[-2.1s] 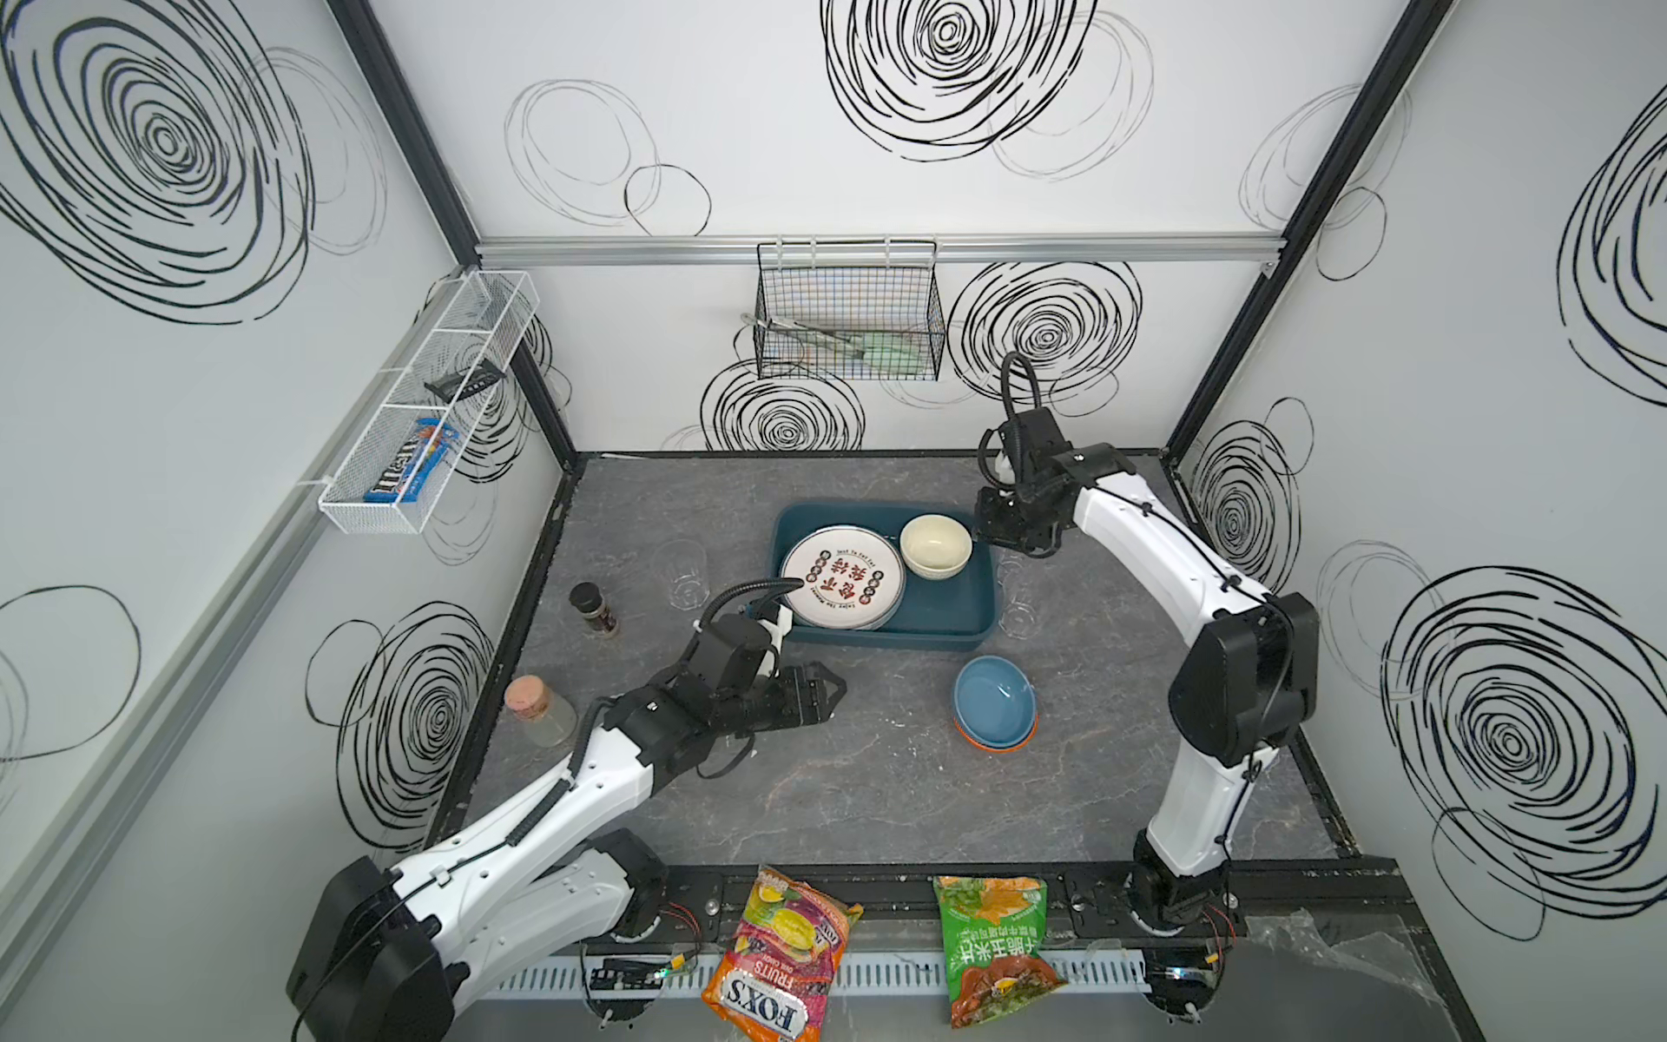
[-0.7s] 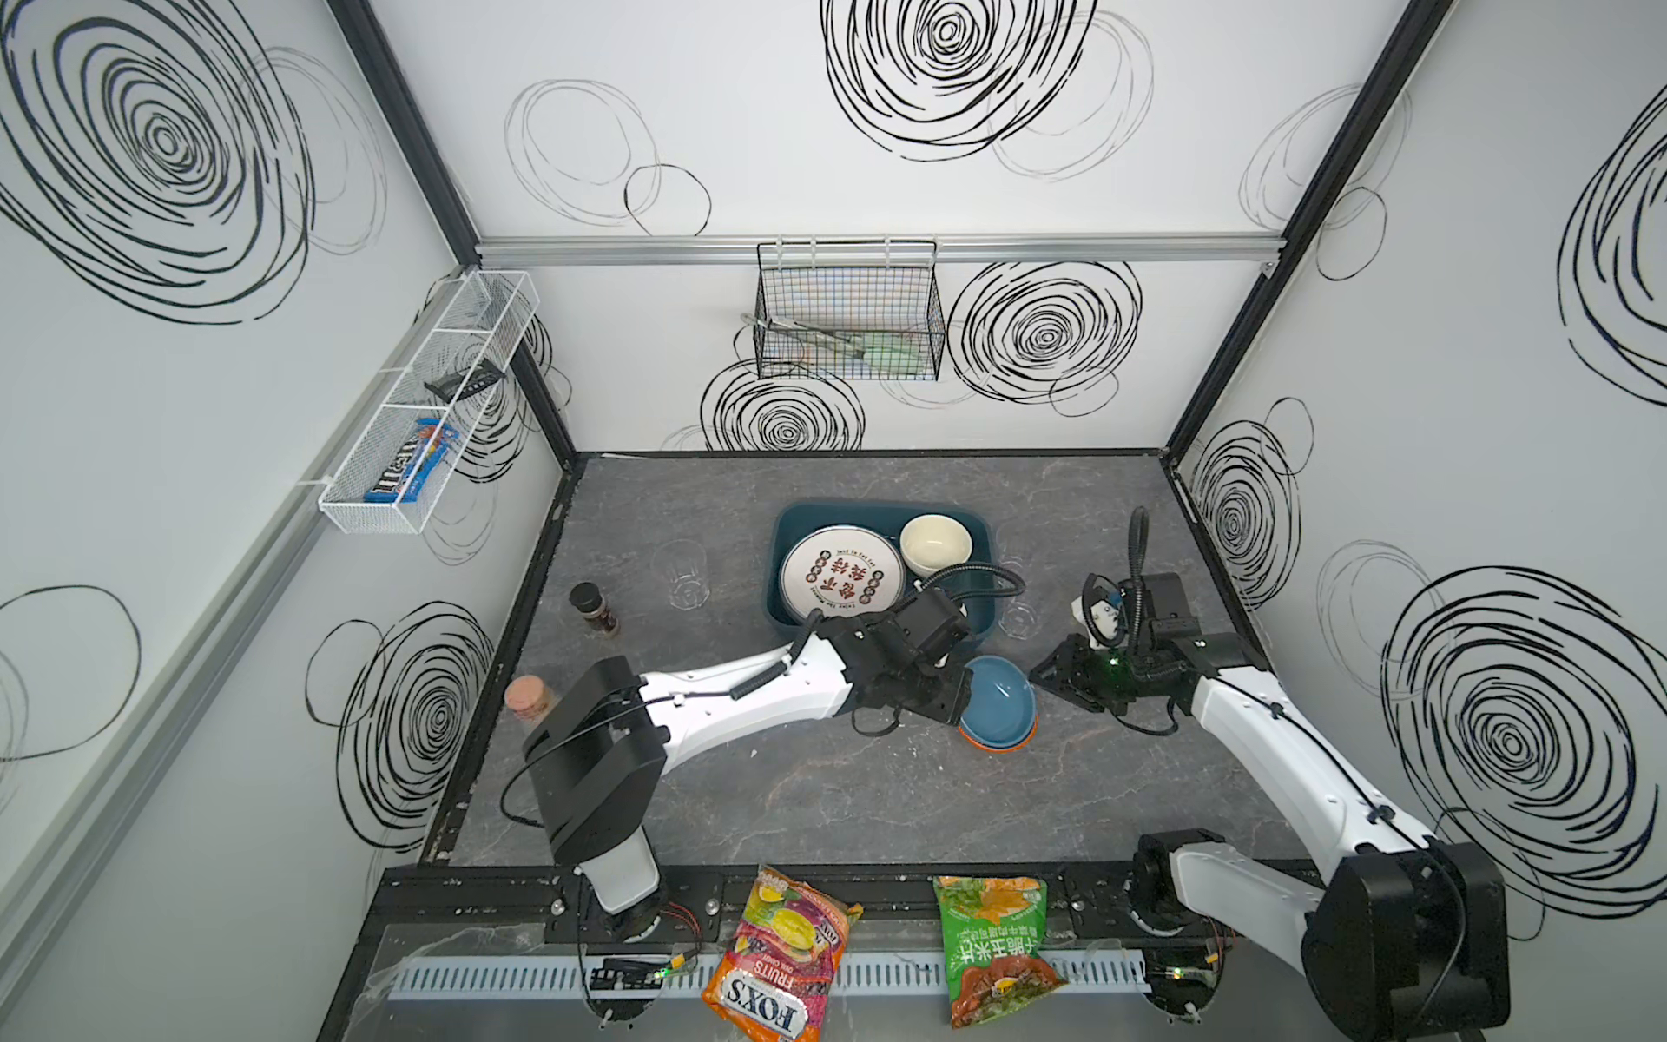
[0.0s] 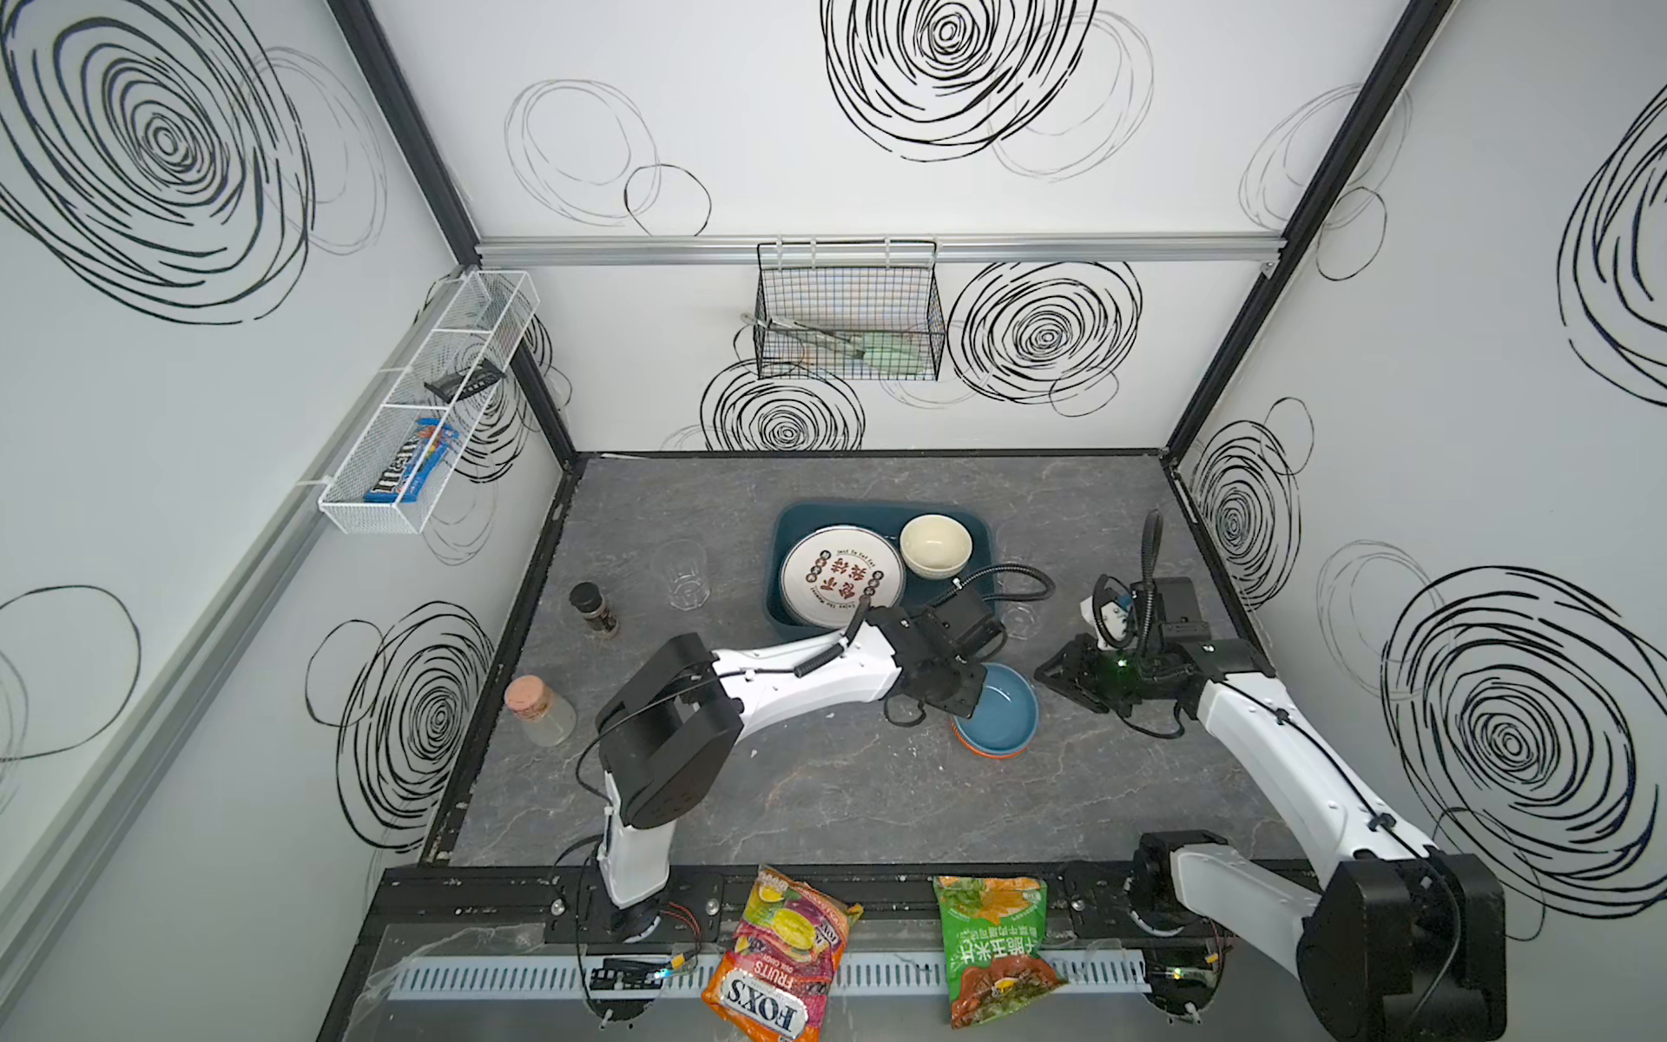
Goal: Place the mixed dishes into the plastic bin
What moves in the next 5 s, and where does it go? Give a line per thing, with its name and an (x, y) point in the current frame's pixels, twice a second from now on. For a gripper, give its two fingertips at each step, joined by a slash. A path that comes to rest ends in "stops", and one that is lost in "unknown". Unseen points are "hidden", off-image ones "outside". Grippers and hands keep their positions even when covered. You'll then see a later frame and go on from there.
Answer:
blue bowl: (995, 706) (994, 701) (960, 665) (921, 648) (899, 644) (889, 621) (900, 586) (915, 549) (933, 532) stops
left gripper: (977, 701)/(966, 690) (977, 695)/(966, 685) (940, 664)/(931, 653) (901, 648)/(893, 637) (878, 644)/(872, 634) (862, 625)/(859, 613) (842, 636)/(841, 622) (821, 656)/(821, 641) (813, 669)/(813, 654) stops
right gripper: (1034, 680)/(1039, 669) (1034, 676)/(1039, 665) (1013, 647)/(1018, 637) (960, 638)/(966, 628) (927, 634)/(932, 624) (913, 619)/(921, 610) (924, 587)/(932, 579) (939, 551)/(947, 543) (953, 534)/(961, 526) stops

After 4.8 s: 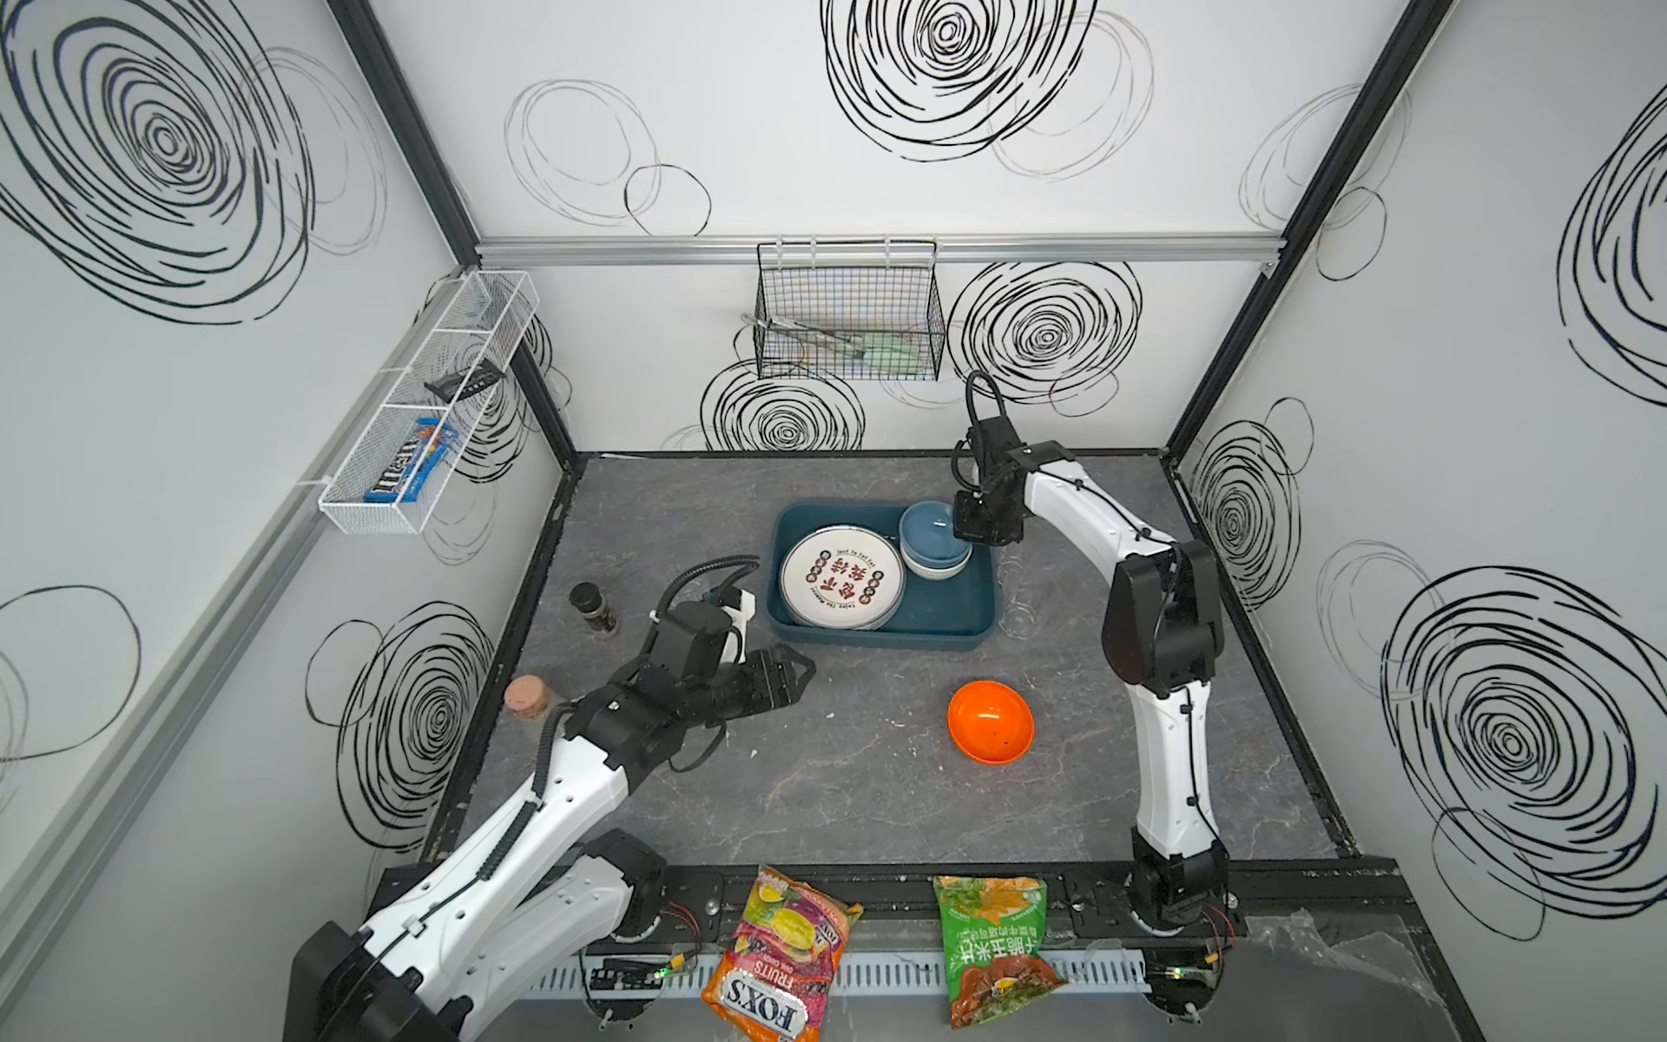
orange bowl: (990, 722) (990, 722) (990, 722) (990, 722) (990, 722) (990, 722) (990, 722) (986, 722) (974, 722) (954, 700) (943, 652)
left gripper: (813, 675)/(813, 662) (813, 677)/(813, 664) (813, 680)/(813, 667) (818, 680)/(818, 667) (847, 691)/(847, 675) (885, 711)/(886, 698) (902, 727)/(904, 714) (903, 727)/(904, 714) (902, 727)/(904, 714) (892, 722)/(892, 709) (857, 690)/(857, 675)
right gripper: (951, 534)/(959, 526) (951, 537)/(959, 529) (951, 537)/(959, 526) (959, 531)/(966, 518) (972, 568)/(977, 555) (995, 625)/(1000, 612) (1011, 678)/(1018, 669) (1012, 710)/(1022, 710) (1000, 722)/(1010, 724) (983, 700)/(990, 703) (972, 652)/(979, 654)

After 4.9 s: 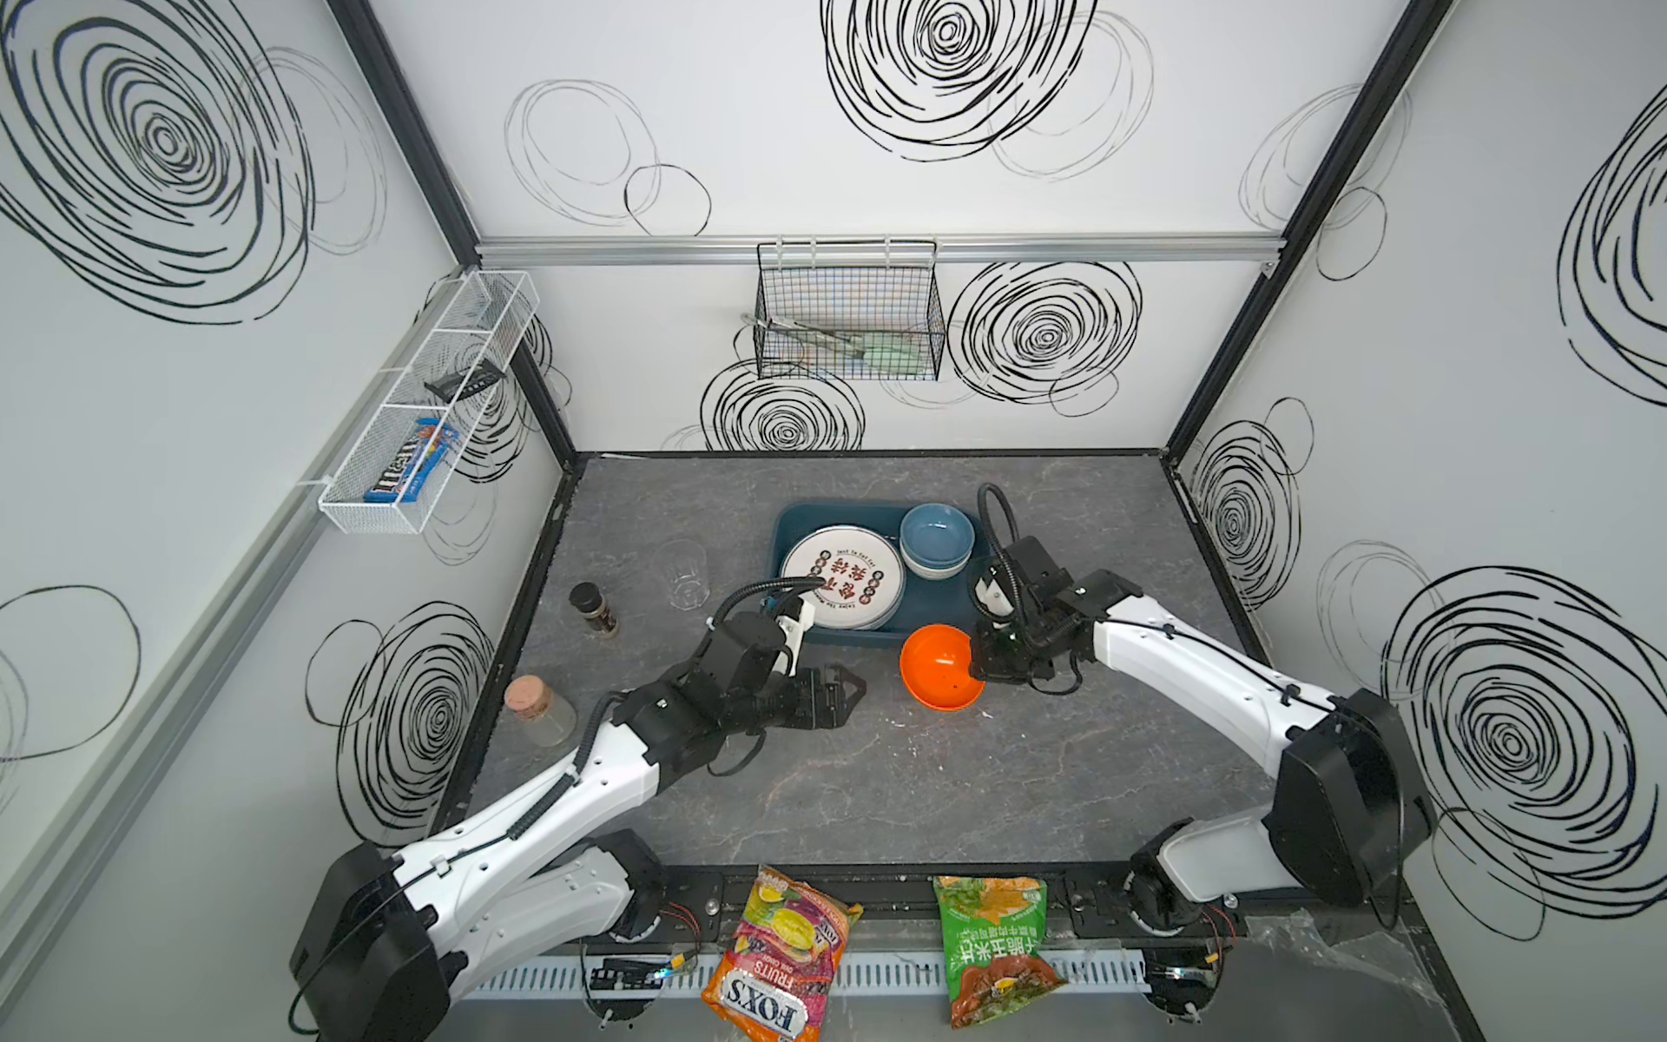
orange bowl: (943, 667) (946, 591) (941, 542) stops
left gripper: (865, 696)/(865, 680) (826, 669)/(826, 654) (812, 667)/(812, 652) (810, 669)/(810, 653) (807, 673)/(807, 657) (805, 677)/(805, 661) (805, 677)/(805, 662) (805, 677)/(805, 662) (801, 668)/(799, 652) (769, 635)/(763, 619) (721, 604)/(711, 586)
right gripper: (972, 667)/(979, 669) (972, 591)/(979, 591) (966, 545)/(974, 545) (964, 527)/(972, 527) (960, 527)/(968, 527) (956, 531)/(964, 531) (952, 535)/(962, 535) (953, 534)/(964, 532) (961, 536)/(971, 532) (965, 553)/(973, 545) (946, 597)/(953, 586)

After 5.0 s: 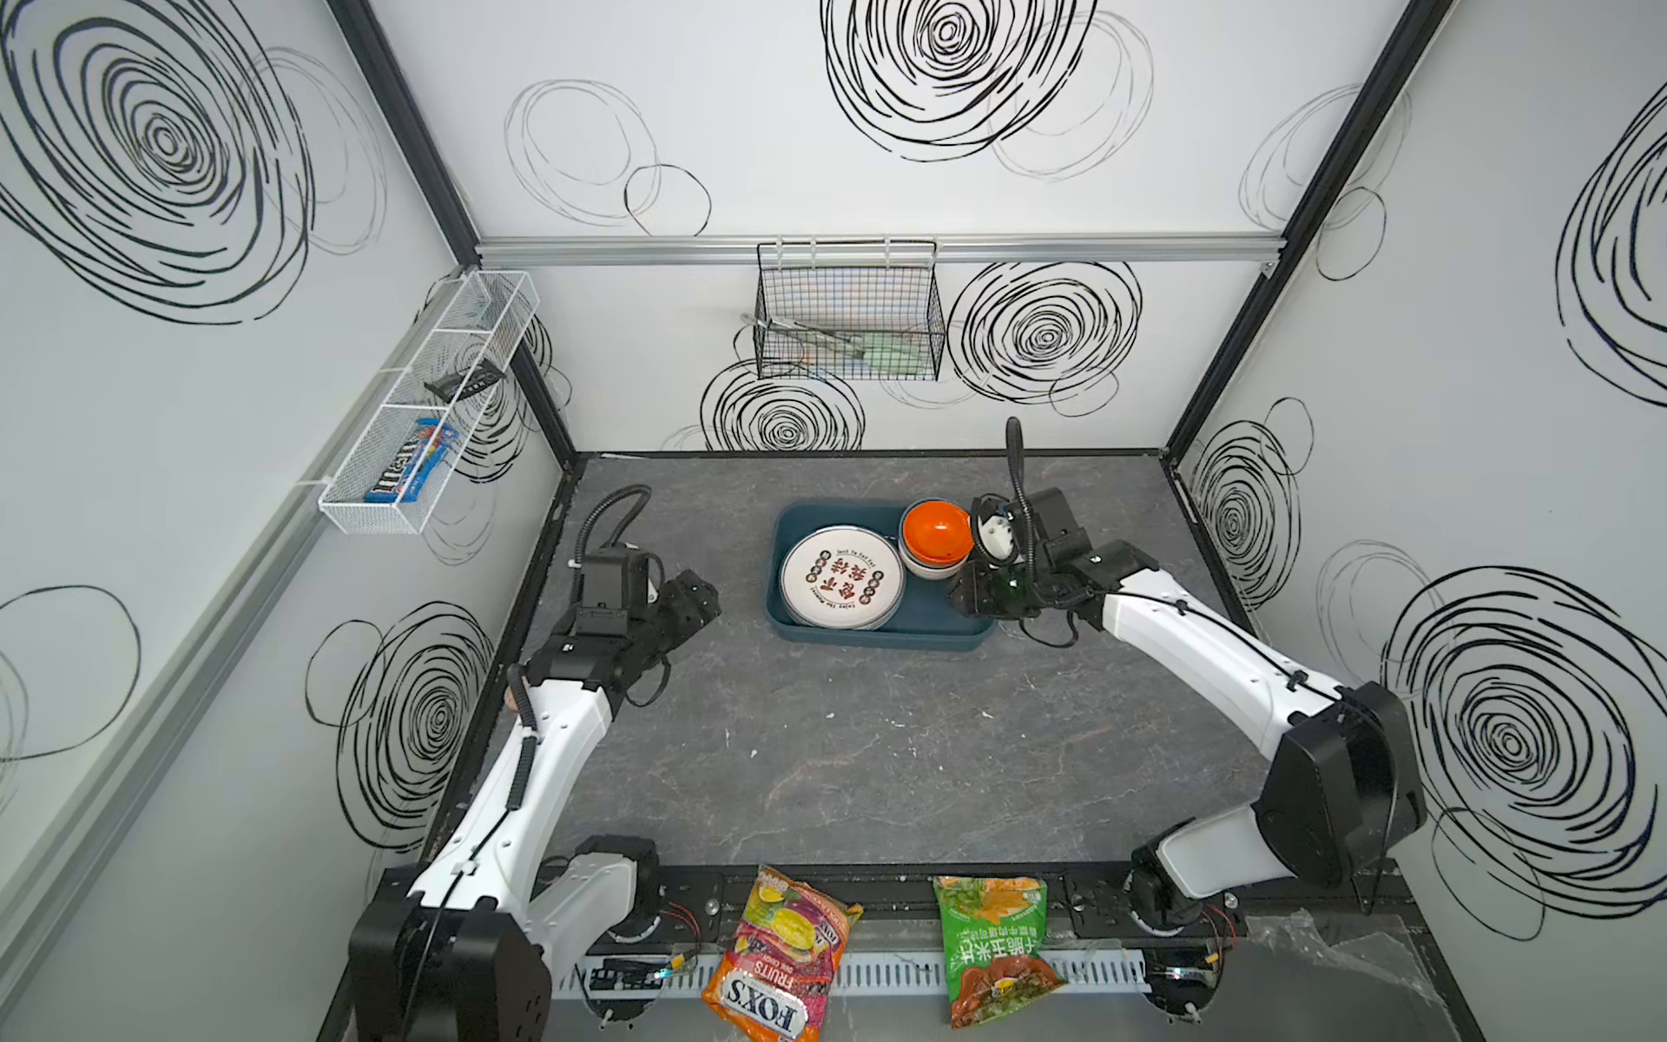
clear drinking glass: (685, 578) (685, 578) (685, 578) (685, 578) (687, 575) (700, 573) (720, 573) (764, 590) (817, 618) (837, 629) (839, 630)
left gripper: (721, 604)/(711, 586) (703, 591)/(690, 573) (695, 578)/(682, 563) (693, 580)/(678, 563) (693, 579)/(677, 563) (698, 582)/(684, 565) (708, 589)/(697, 569) (747, 605)/(738, 585) (799, 627)/(793, 608) (816, 635)/(811, 617) (818, 626)/(811, 608)
right gripper: (946, 597)/(953, 586) (922, 623)/(930, 612) (927, 636)/(935, 625) (927, 636)/(935, 625) (927, 636)/(935, 625) (918, 616)/(925, 605) (901, 584)/(909, 571) (875, 583)/(879, 569) (844, 604)/(843, 589) (840, 615)/(833, 600) (855, 619)/(843, 604)

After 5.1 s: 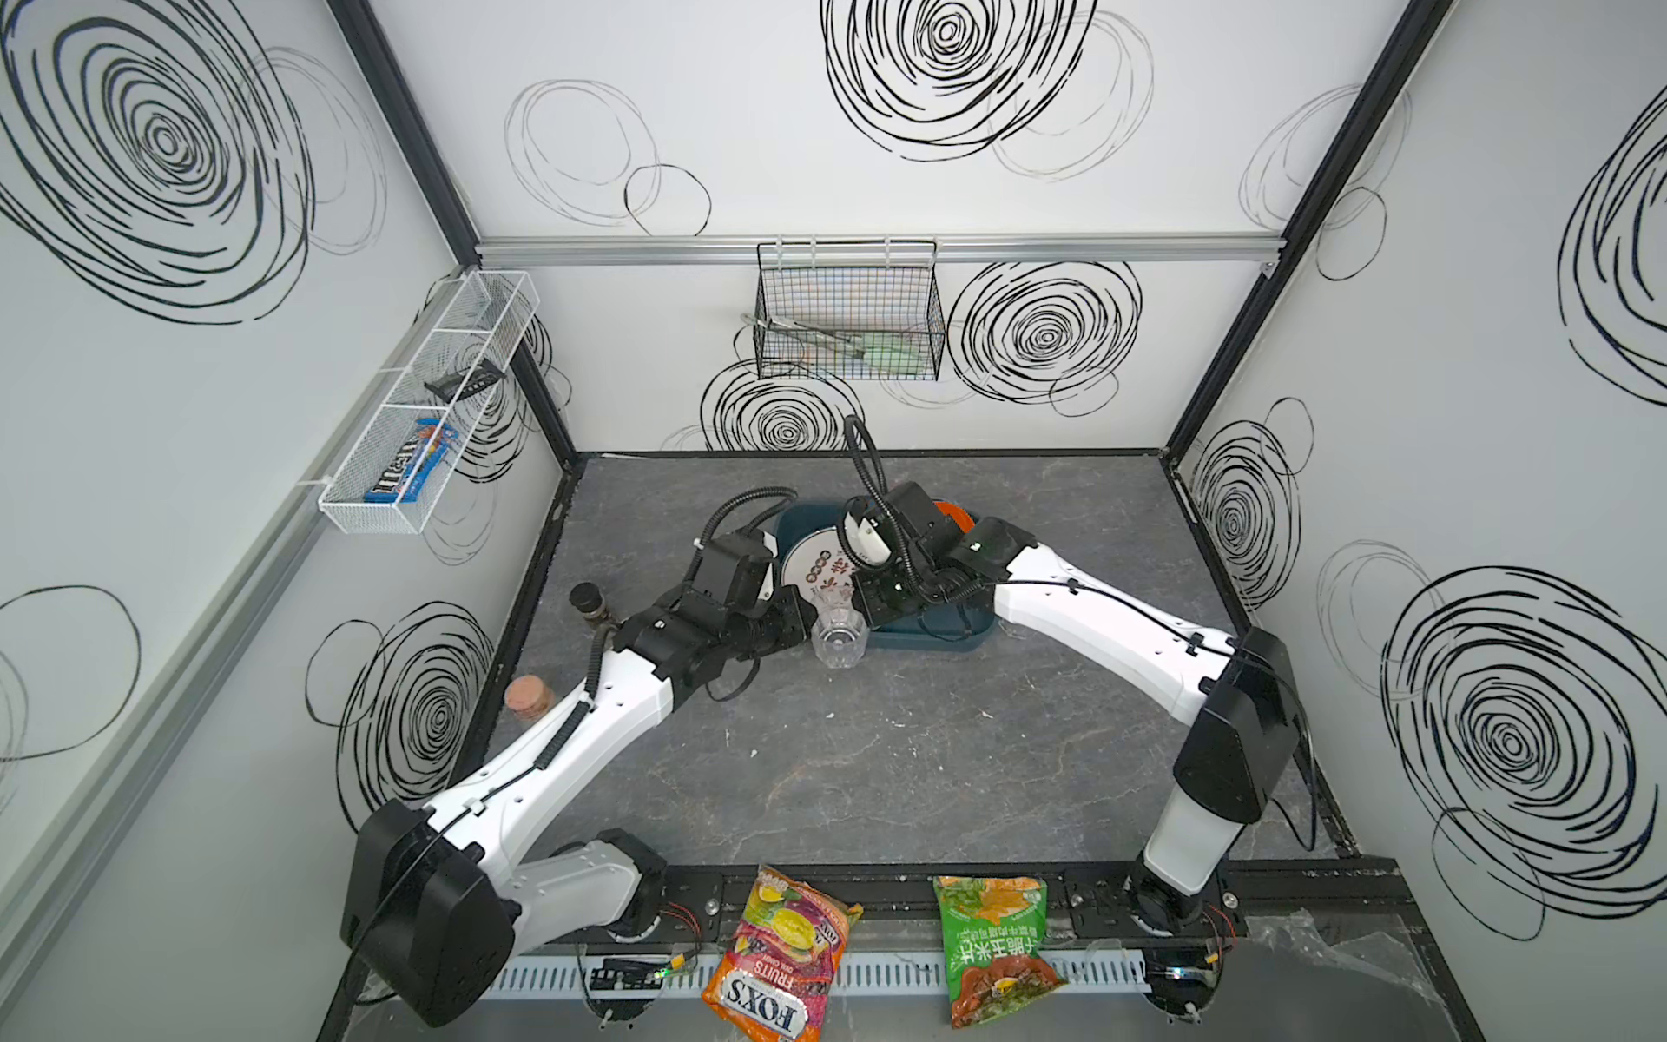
clear drinking glass: (839, 630) (859, 607) (910, 588) (939, 581) (947, 596) stops
left gripper: (818, 623)/(810, 604) (825, 607)/(817, 591) (822, 615)/(818, 599) (820, 626)/(818, 611) (818, 632)/(815, 617) (817, 635)/(814, 622) (815, 639)/(813, 626) (824, 645)/(822, 631) (845, 654)/(845, 639) (894, 660)/(894, 647) (933, 667)/(933, 654)
right gripper: (860, 620)/(847, 604) (882, 599)/(869, 581) (932, 582)/(922, 566) (960, 576)/(952, 560) (964, 590)/(956, 574) (963, 599)/(955, 583) (960, 602)/(952, 584) (964, 595)/(958, 575) (977, 582)/(975, 564) (1021, 591)/(1023, 576) (1054, 592)/(1054, 579)

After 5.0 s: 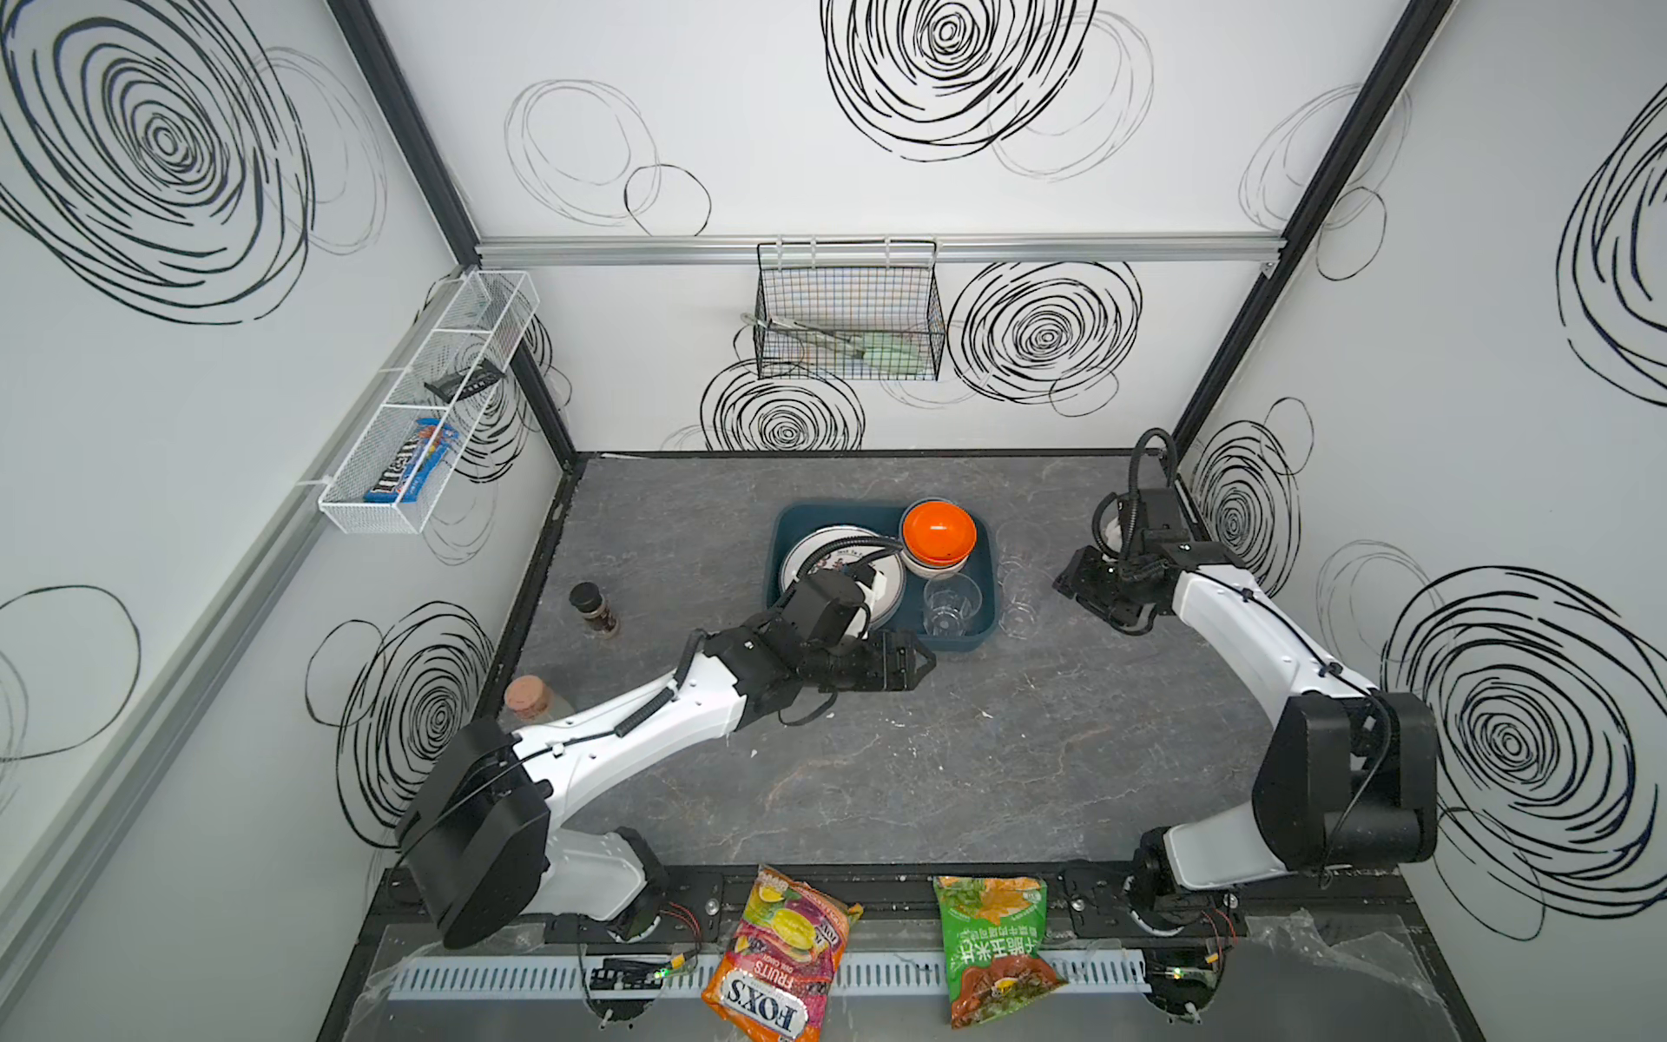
clear drinking glass: (1026, 602) (1026, 602) (1028, 602) (1036, 602) (1029, 581) (1022, 559) (982, 564) (963, 572) (953, 577) (951, 585) (951, 594)
left gripper: (933, 667)/(933, 654) (939, 671)/(939, 658) (934, 678)/(934, 665) (928, 680)/(928, 667) (902, 673)/(902, 660) (874, 665)/(874, 652) (860, 667)/(860, 651) stops
right gripper: (1055, 591)/(1055, 578) (1048, 603)/(1045, 587) (1051, 608)/(1046, 590) (1057, 612)/(1052, 594) (1054, 590)/(1049, 572) (1050, 567)/(1045, 549) (1010, 564)/(1004, 544) (988, 567)/(981, 548) (976, 569)/(969, 550) (973, 574)/(966, 556) (969, 581)/(961, 565)

